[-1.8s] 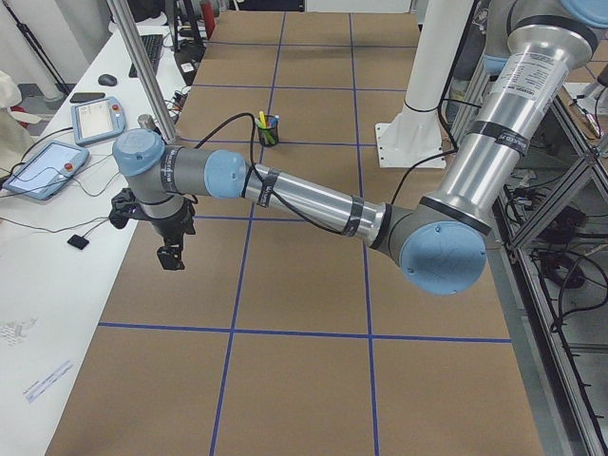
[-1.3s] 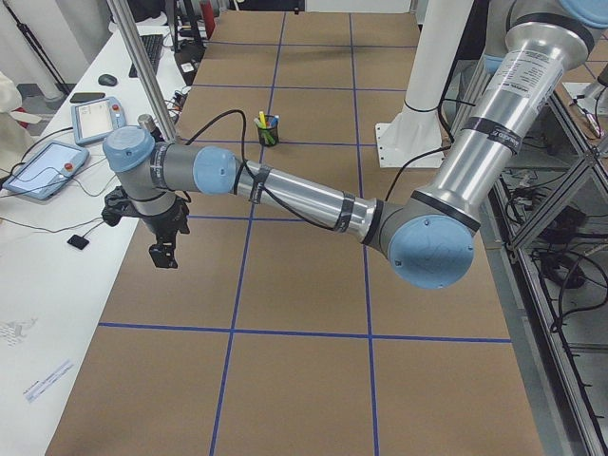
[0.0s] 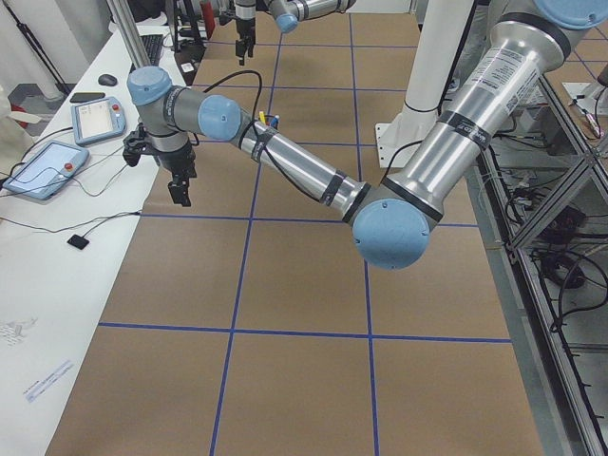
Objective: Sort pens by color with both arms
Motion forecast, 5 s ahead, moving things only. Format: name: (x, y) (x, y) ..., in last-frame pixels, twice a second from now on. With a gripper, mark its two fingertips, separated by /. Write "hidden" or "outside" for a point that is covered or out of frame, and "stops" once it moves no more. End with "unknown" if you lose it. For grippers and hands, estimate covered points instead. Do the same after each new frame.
robot's left gripper: (186, 206)/(193, 179) (194, 200)/(198, 174) (195, 193)/(197, 167) (200, 180)/(200, 156) (203, 168)/(202, 145) (206, 162)/(205, 139) (218, 156)/(216, 134) (223, 151)/(220, 130) (227, 150)/(224, 130) (230, 148)/(226, 129) (232, 148)/(227, 129)
robot's right gripper: (242, 64)/(249, 56) (247, 87)/(259, 79) (266, 105)/(277, 95) (279, 115)/(285, 104) (278, 115)/(284, 106) (275, 114)/(281, 105) (271, 120)/(275, 113) stops

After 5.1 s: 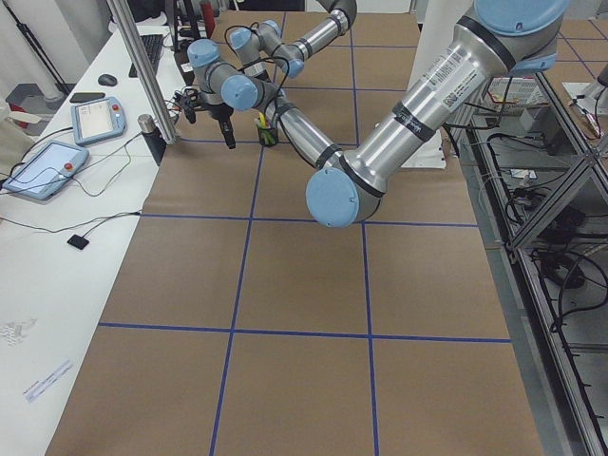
blue pen: hidden hidden hidden hidden hidden hidden (239, 82) (228, 86) (239, 107) (248, 126) (251, 136)
robot's left gripper: (232, 148)/(227, 129) (236, 144)/(229, 124) (249, 140)/(241, 120) (265, 136)/(257, 117) (272, 132)/(265, 115) (269, 136)/(263, 122) (268, 135)/(263, 123) (267, 129)/(264, 120) (266, 130)/(264, 122) stops
robot's right gripper: (275, 120)/(277, 117) (275, 120)/(277, 118) (275, 117)/(277, 115) (273, 104)/(275, 103) (267, 88)/(269, 86) (260, 77)/(263, 76) (245, 72)/(246, 72) (230, 73)/(232, 72) (237, 92)/(238, 90) (239, 96)/(241, 94) (238, 92)/(242, 86)

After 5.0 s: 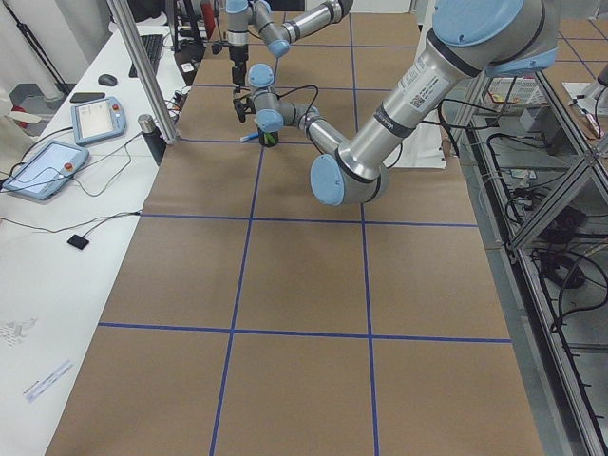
white marker with red cap: hidden hidden (253, 99) (231, 99) (214, 104) (225, 117) (233, 127) (239, 137) (244, 145) stops
robot's left gripper: (264, 128)/(263, 125) (260, 121)/(258, 118) (251, 100)/(249, 96) (218, 92)/(217, 88) (220, 98)/(219, 94) (234, 109)/(234, 106) (234, 121)/(233, 117) (231, 122)/(230, 119) (234, 120)/(231, 105) (234, 104)/(234, 88) (239, 110)/(239, 93)
robot's right gripper: (238, 93)/(242, 87) (240, 81)/(246, 77) (246, 79)/(254, 74) (248, 76)/(259, 70) (249, 75)/(261, 69) (249, 75)/(260, 69) (248, 75)/(259, 69) (248, 74)/(259, 69) (248, 74)/(259, 68) (250, 75)/(261, 70) (245, 78)/(256, 73)

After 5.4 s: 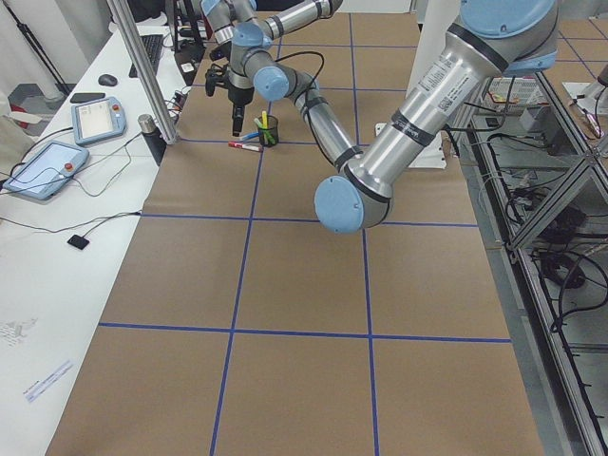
robot's left gripper: (235, 135)/(237, 116) (232, 177)/(238, 156) (227, 208)/(237, 185) (214, 226)/(225, 201) (208, 230)/(220, 205) stops
robot's right gripper: (242, 90)/(255, 83) (245, 101)/(260, 92) (248, 111)/(258, 104) (252, 117)/(260, 111) (254, 121)/(261, 115) (252, 122)/(258, 117) (254, 123)/(259, 119) (256, 123)/(259, 120) (257, 123)/(260, 120) (257, 118)/(260, 116) (253, 107)/(255, 106)

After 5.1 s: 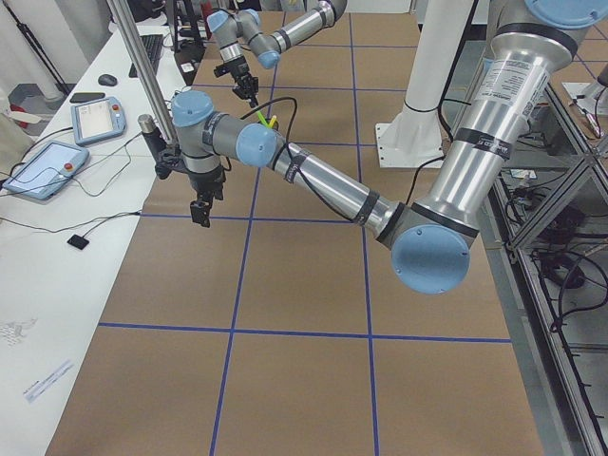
green highlighter: (262, 119) (245, 92) (241, 98) (243, 110) (248, 121) (253, 133) (249, 146) (239, 160) (233, 168) (229, 172) (228, 174)
robot's left gripper: (208, 224)/(220, 200) (210, 214)/(222, 190) (216, 163)/(218, 141) (220, 152)/(222, 129) (218, 167)/(225, 145) (218, 170)/(225, 148) (218, 171)/(225, 150) (220, 170)/(225, 148) (227, 145)/(226, 124) (247, 132)/(242, 112) (253, 117)/(247, 99)
robot's right gripper: (251, 104)/(254, 103) (241, 90)/(243, 89) (232, 87)/(235, 86) (231, 97)/(232, 96) (235, 117)/(236, 115) (247, 124)/(247, 123) (248, 125)/(249, 123) (243, 125)/(246, 119) (240, 118)/(245, 111) (233, 78)/(243, 74) (237, 51)/(246, 49)

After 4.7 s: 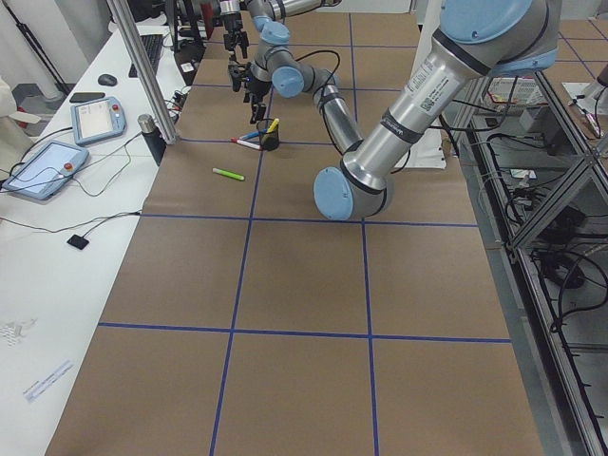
robot's left gripper: (251, 125)/(246, 105) (254, 115)/(249, 99) (262, 121)/(259, 109) (268, 121)/(265, 110) (279, 127)/(277, 117) (283, 127)/(280, 117) (283, 126)/(279, 116) (280, 125)/(277, 116) (277, 125)/(275, 117) stops
robot's right gripper: (234, 64)/(245, 62) (239, 47)/(246, 44) (247, 41)/(251, 36) (267, 32)/(269, 23) (283, 27)/(284, 18) (285, 26)/(286, 17) (285, 24)/(286, 15) stops

